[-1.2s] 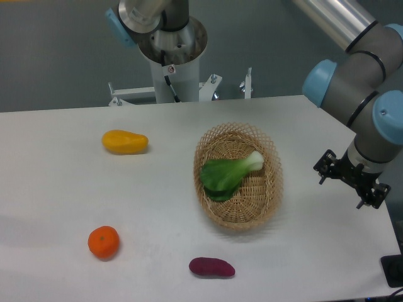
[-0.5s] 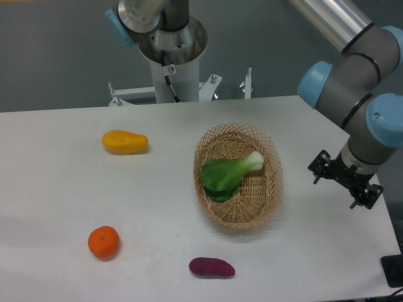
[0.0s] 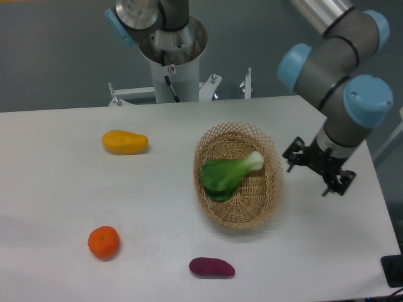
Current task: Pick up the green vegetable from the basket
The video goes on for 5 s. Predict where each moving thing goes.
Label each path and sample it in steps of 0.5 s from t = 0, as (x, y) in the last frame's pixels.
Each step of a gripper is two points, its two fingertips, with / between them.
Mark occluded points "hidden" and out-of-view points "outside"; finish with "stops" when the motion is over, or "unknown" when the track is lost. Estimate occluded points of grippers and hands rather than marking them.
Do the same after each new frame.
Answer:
green bok choy: (228, 176) (228, 176) (228, 176) (228, 176) (228, 176) (229, 176) (234, 177) (254, 181) (283, 193) (306, 206) (323, 216)
gripper: (321, 191)/(289, 169) (267, 175)/(240, 151) (245, 167)/(224, 142) (248, 170)/(227, 147) (246, 174)/(226, 151) (241, 172)/(229, 159) (249, 174)/(237, 162) (269, 176)/(255, 164) (302, 188)/(286, 176) (330, 206)/(313, 194) (341, 211)/(323, 199)

